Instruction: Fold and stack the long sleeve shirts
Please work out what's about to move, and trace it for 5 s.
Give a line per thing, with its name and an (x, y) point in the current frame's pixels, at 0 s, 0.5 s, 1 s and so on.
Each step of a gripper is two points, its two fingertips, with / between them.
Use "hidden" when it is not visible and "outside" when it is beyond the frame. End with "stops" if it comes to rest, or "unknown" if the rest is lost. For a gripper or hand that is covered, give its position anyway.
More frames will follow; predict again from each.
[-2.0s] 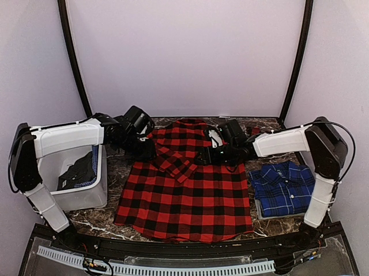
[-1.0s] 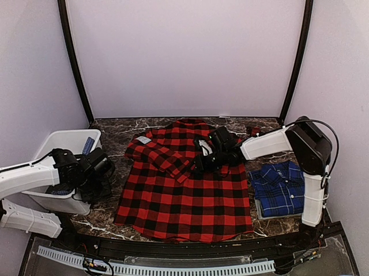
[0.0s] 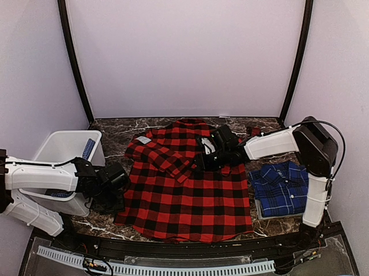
red and black plaid shirt: (186, 185) (186, 185) (186, 185) (186, 185) (186, 185) (186, 185) (190, 182) (198, 178) (202, 175) stops
robot's left gripper: (113, 211)/(123, 209) (114, 217)/(123, 215) (114, 217)/(122, 216) (114, 218)/(121, 217) (113, 222)/(119, 220) (119, 216)/(119, 216) (129, 197)/(129, 197) (155, 197)/(155, 197) (165, 206)/(165, 206) (167, 209)/(167, 209) (172, 210)/(172, 210)
robot's right gripper: (188, 168)/(197, 167) (187, 166)/(195, 166) (187, 166)/(192, 166) (188, 167)/(191, 167) (188, 167)/(190, 167) (188, 163)/(188, 163) (195, 126)/(195, 126) (221, 108)/(221, 108) (240, 100)/(240, 100) (246, 96)/(246, 96) (249, 92)/(249, 92)

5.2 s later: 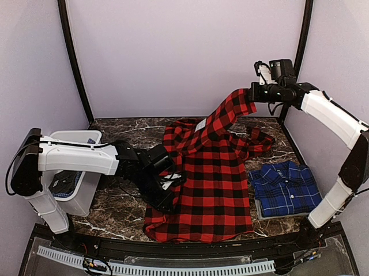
red and black plaid shirt: (204, 174) (203, 177) (202, 182) stops
robot's left gripper: (172, 213)/(172, 213) (169, 222)/(170, 222) (167, 215)/(176, 219) (145, 178)/(157, 177) (149, 177)/(160, 176) (151, 178)/(162, 177) (145, 177)/(156, 175) (154, 176)/(159, 174) (161, 173)/(161, 173) (157, 175)/(159, 174) (156, 177)/(156, 177)
robot's right gripper: (249, 92)/(249, 92) (246, 101)/(246, 101) (226, 121)/(226, 121) (188, 155)/(188, 155) (164, 166)/(165, 165) (174, 153)/(183, 151) (191, 153)/(200, 150) (192, 153)/(201, 151) (193, 154)/(202, 152) (196, 157)/(205, 155) (198, 160)/(207, 157)

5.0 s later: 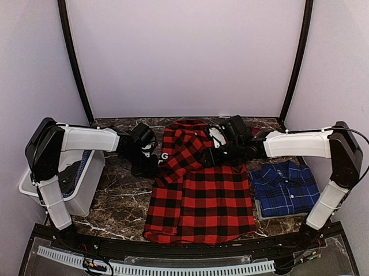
red and black plaid shirt: (202, 185) (202, 185) (202, 185) (202, 185) (202, 185) (202, 185) (202, 185) (202, 185) (200, 188) (196, 191) (195, 192)
robot's left gripper: (156, 177)/(156, 177) (160, 174)/(160, 174) (165, 185)/(165, 185) (161, 199)/(161, 199) (160, 208)/(160, 208) (160, 216)/(170, 215) (161, 185)/(165, 184) (170, 183)/(172, 183) (165, 189)/(166, 188) (155, 193)/(158, 193) (162, 142)/(166, 141)
robot's right gripper: (198, 160)/(207, 158) (198, 160)/(207, 158) (205, 157)/(214, 155) (205, 159)/(214, 158) (204, 163)/(212, 161) (203, 164)/(212, 163) (195, 159)/(203, 158) (182, 151)/(189, 152) (183, 159)/(189, 160) (178, 162)/(184, 163) (178, 138)/(185, 138)

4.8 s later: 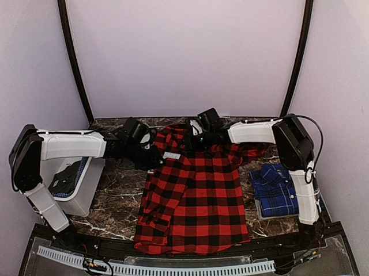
robot's left gripper: (161, 165)/(165, 164) (162, 138)/(166, 136) (164, 140)/(167, 138) (162, 139)/(164, 138) (160, 139)/(163, 137) (158, 138)/(162, 136) (161, 130)/(166, 128) (176, 135)/(180, 133) (178, 135)/(184, 133) (182, 122)/(191, 118) (173, 129)/(185, 126)
robot's right gripper: (178, 147)/(185, 148) (178, 143)/(184, 143) (177, 146)/(182, 146) (176, 146)/(178, 146) (179, 148)/(179, 148) (180, 148)/(184, 148) (185, 143)/(189, 143) (186, 169)/(188, 170) (190, 169)/(193, 169) (217, 135)/(226, 137) (238, 125)/(251, 125)

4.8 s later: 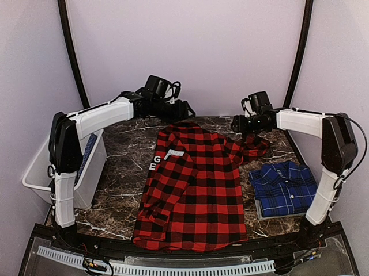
robot's left gripper: (183, 118)/(194, 114) (164, 141)/(176, 138) (160, 148)/(172, 145) (162, 148)/(174, 144) (168, 145)/(178, 141) (172, 145)/(182, 143) (175, 131)/(183, 136) (184, 126)/(188, 140) (194, 133)/(197, 147) (197, 133)/(199, 147) (199, 133)/(202, 147)
robot's right gripper: (232, 126)/(245, 128) (241, 134)/(253, 132) (247, 137)/(247, 137) (239, 114)/(239, 114) (208, 126)/(208, 126) (196, 141)/(196, 141) (199, 140)/(199, 140) (201, 143)/(201, 143) (204, 142)/(204, 142) (206, 142)/(206, 142) (207, 142)/(207, 142)

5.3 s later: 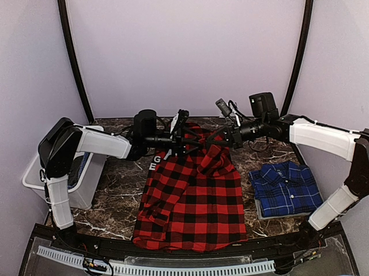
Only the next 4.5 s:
red and black plaid shirt: (191, 190) (191, 190) (191, 190) (191, 190) (193, 187) (194, 184) (195, 182) (195, 182) (189, 179) (184, 177)
robot's left gripper: (202, 138)/(203, 146) (195, 137)/(195, 137) (183, 149)/(183, 149) (164, 154)/(164, 154) (163, 155)/(163, 155) (161, 148)/(161, 148) (158, 147)/(158, 147) (168, 163)/(168, 163) (161, 168)/(162, 168) (156, 163)/(156, 163)
robot's right gripper: (208, 140)/(208, 140) (211, 136)/(211, 135) (213, 134)/(221, 132) (229, 142)/(238, 143) (228, 154)/(236, 156) (225, 146)/(225, 146) (222, 140)/(229, 143) (230, 145)/(240, 148) (227, 162)/(238, 164) (227, 192)/(238, 192)

